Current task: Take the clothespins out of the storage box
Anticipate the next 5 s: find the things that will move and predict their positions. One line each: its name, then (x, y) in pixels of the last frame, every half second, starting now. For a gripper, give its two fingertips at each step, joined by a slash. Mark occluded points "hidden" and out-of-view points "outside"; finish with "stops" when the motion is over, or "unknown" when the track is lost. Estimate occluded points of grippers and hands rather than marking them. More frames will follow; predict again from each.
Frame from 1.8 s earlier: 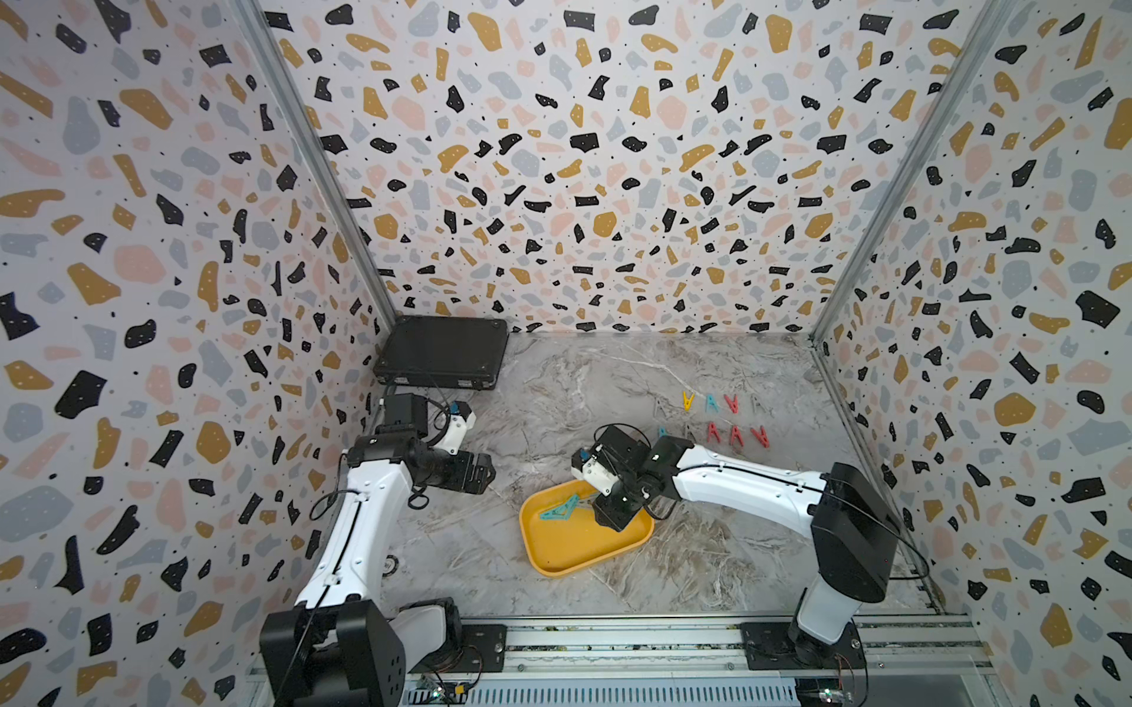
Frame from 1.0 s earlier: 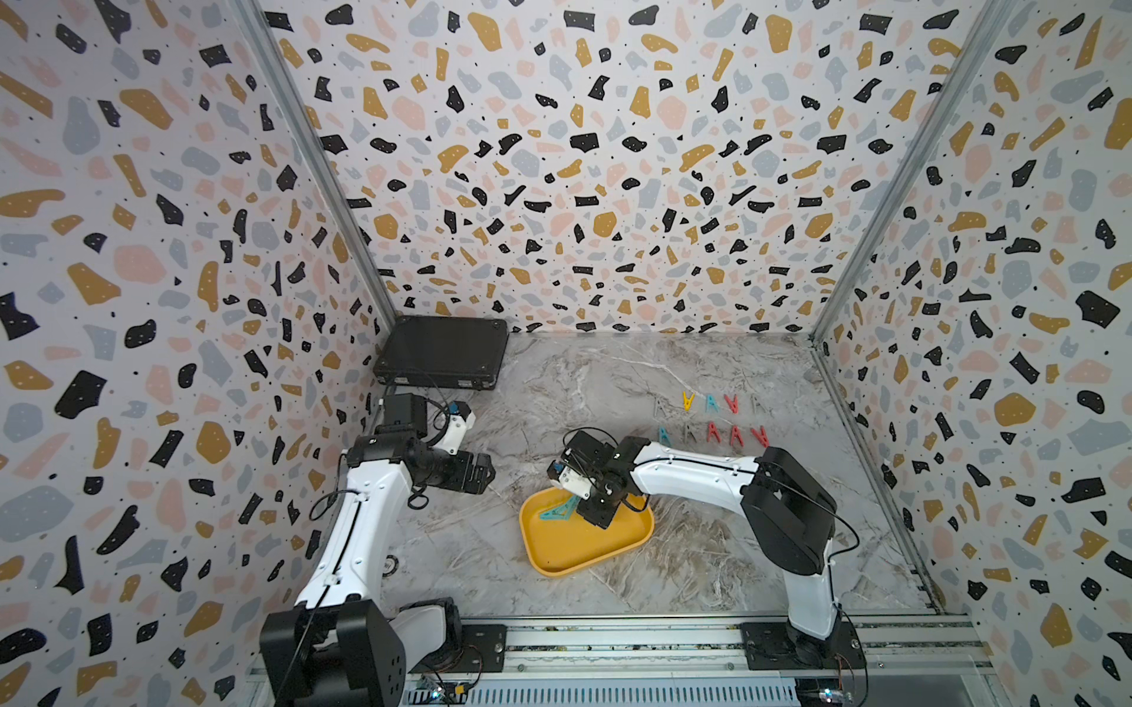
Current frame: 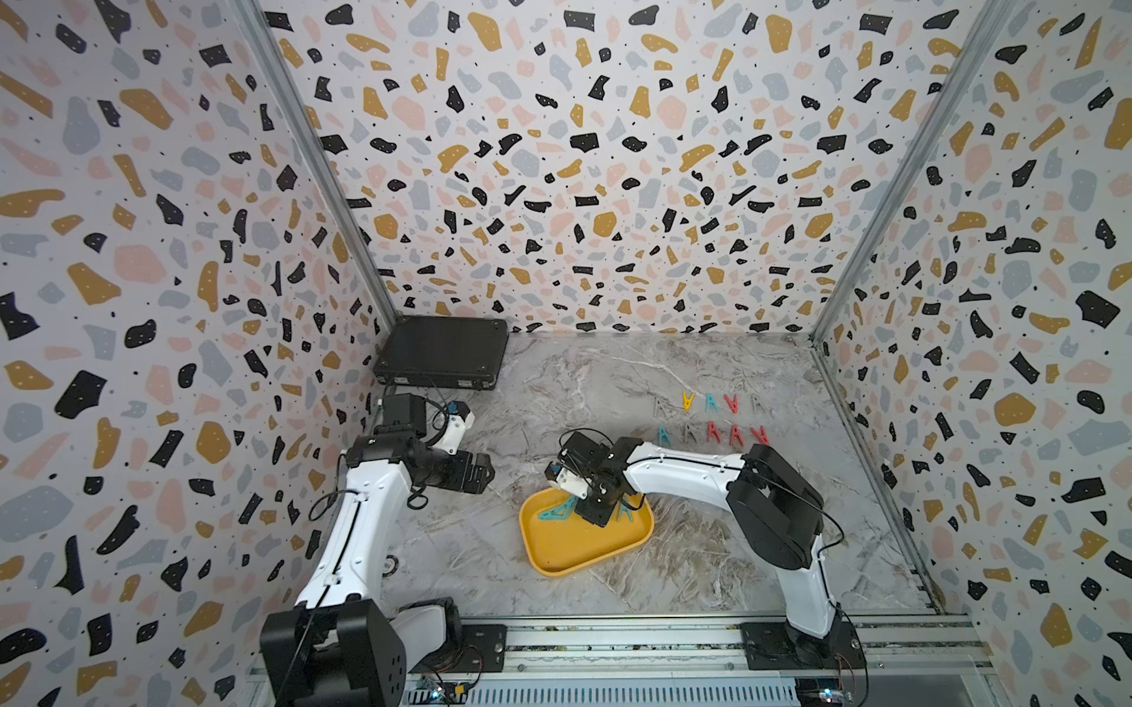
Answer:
gray clothespin: (575, 504) hidden hidden hidden hidden hidden hidden (692, 468) hidden hidden hidden
robot's right gripper: (588, 516)/(591, 508) (590, 509)/(591, 507) (600, 492)/(601, 490) (673, 458)/(675, 457) (694, 479)/(696, 479) (689, 477)/(691, 477) (685, 473)/(693, 474) (687, 463)/(699, 465) (650, 471)/(666, 468) (614, 503)/(635, 492) (612, 507)/(633, 496)

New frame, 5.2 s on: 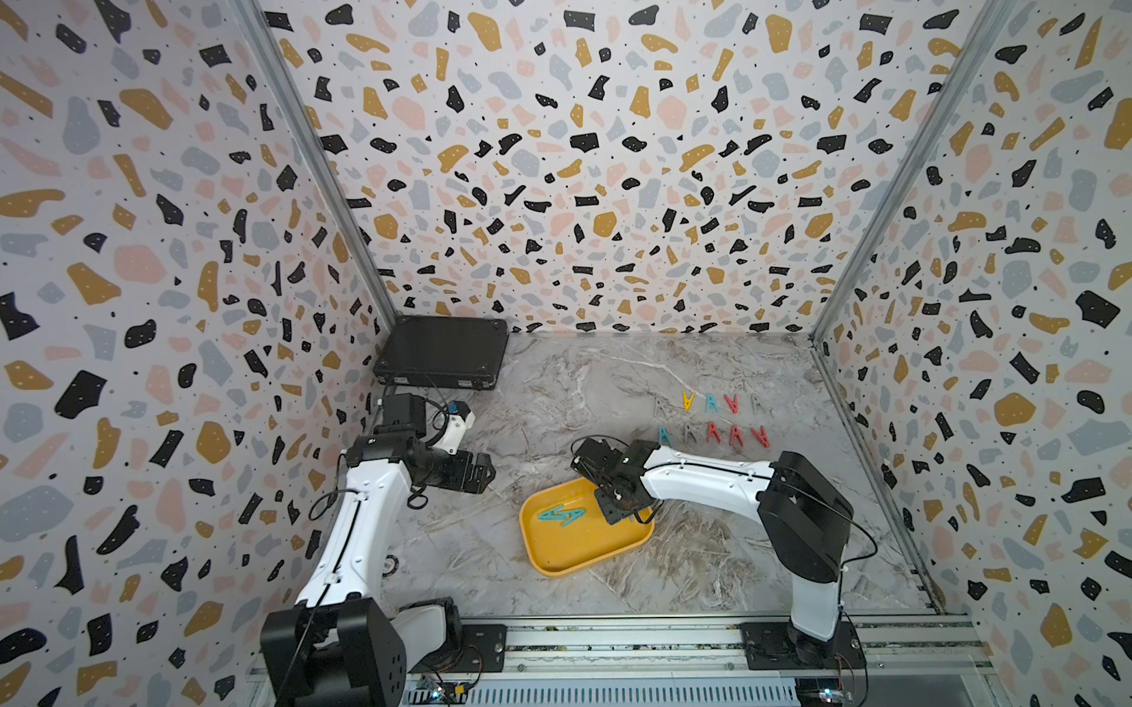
robot's right gripper: (612, 508)/(633, 498) (609, 510)/(627, 501) (608, 509)/(621, 503) (612, 506)/(618, 504) (611, 495)/(617, 492) (626, 464)/(633, 462) (696, 463)/(702, 462) (718, 469)/(724, 470) (710, 463)/(716, 464) (711, 457)/(719, 459) (710, 449)/(725, 452)

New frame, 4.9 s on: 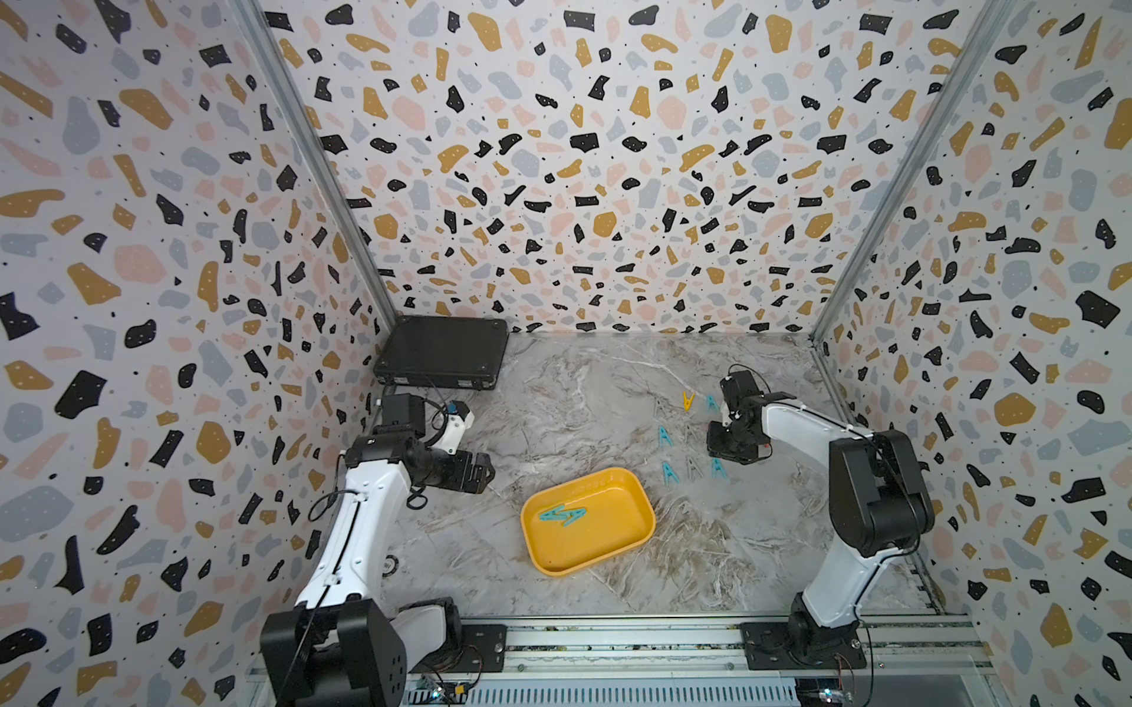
robot's right gripper: (709, 454)/(722, 457) (709, 438)/(724, 441) (650, 474)/(664, 467) (589, 513)/(606, 501) (569, 518)/(589, 512) (569, 517)/(589, 516) (565, 521)/(584, 521) (563, 521)/(582, 521) (567, 521)/(583, 522) (577, 519)/(586, 520) (589, 519)/(591, 519)

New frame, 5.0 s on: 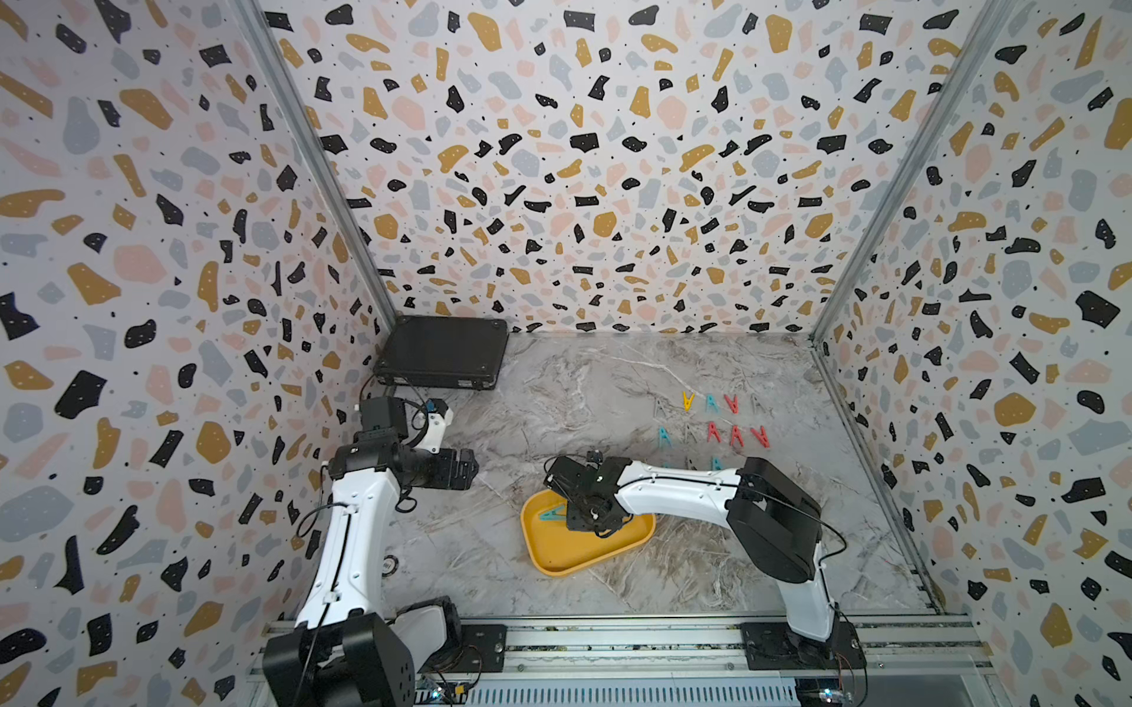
robot's right gripper: (588, 519)/(590, 519) (594, 506)/(596, 506) (614, 490)/(616, 489) (701, 478)/(703, 478) (744, 483)/(745, 483) (746, 483)/(747, 483) (746, 484)/(748, 484) (746, 480)/(748, 480) (743, 472)/(759, 471) (733, 464)/(751, 463) (657, 491)/(672, 484)

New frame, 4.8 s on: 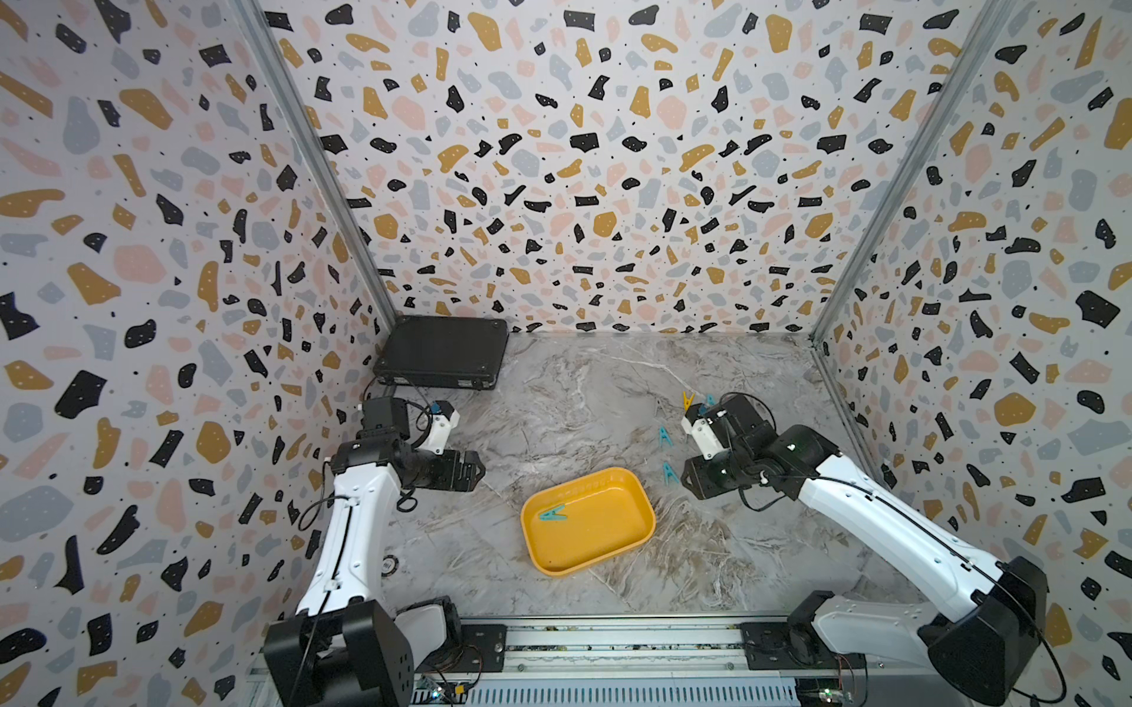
teal clothespin: (552, 514) (552, 514) (552, 514) (552, 514) (552, 514) hidden hidden (570, 502) (582, 493) (646, 468) hidden
robot's left gripper: (440, 469)/(484, 472) (415, 473)/(461, 469) (419, 471)/(464, 467) (421, 470)/(466, 467) (421, 470)/(466, 467) (421, 470)/(466, 467) (421, 470)/(466, 467) (422, 470)/(466, 467) (435, 469)/(477, 467) (462, 463)/(500, 469) (479, 465)/(516, 476)
robot's right gripper: (682, 482)/(699, 477) (608, 514)/(621, 501) (574, 537)/(583, 521) (564, 535)/(571, 518) (559, 526)/(565, 510) (557, 525)/(561, 515) (563, 525)/(564, 523) (574, 518)/(575, 516) (589, 503)/(590, 502) (648, 478)/(650, 477) (717, 476)/(719, 476)

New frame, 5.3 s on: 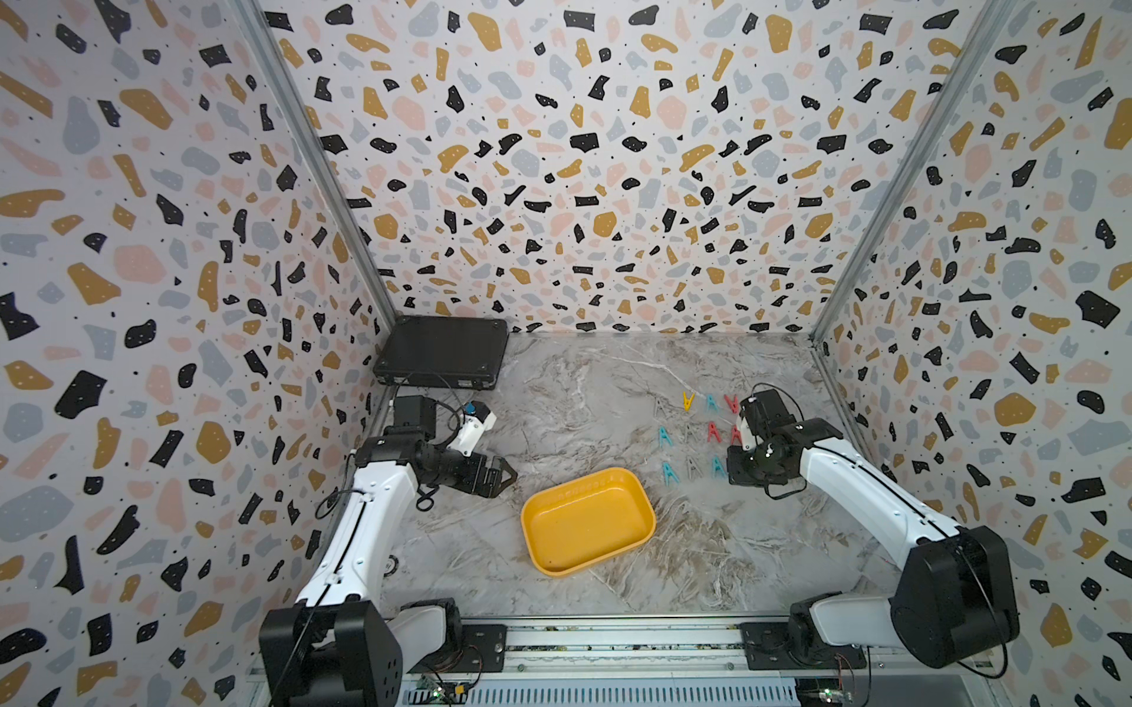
robot's left gripper: (480, 466)/(516, 477) (478, 466)/(515, 478) (478, 467)/(515, 478) (478, 467)/(515, 478) (477, 467)/(514, 478) (477, 467)/(514, 478) (475, 466)/(513, 478) (463, 459)/(504, 470) (451, 442)/(495, 451) (460, 450)/(502, 454) (457, 438)/(499, 440)
robot's right gripper: (736, 476)/(738, 476) (759, 479)/(761, 480) (764, 473)/(766, 474) (761, 470)/(763, 470) (761, 475)/(763, 475) (758, 476)/(764, 478) (750, 463)/(773, 469) (729, 456)/(772, 463) (729, 450)/(772, 450) (738, 447)/(782, 445) (744, 452)/(791, 448)

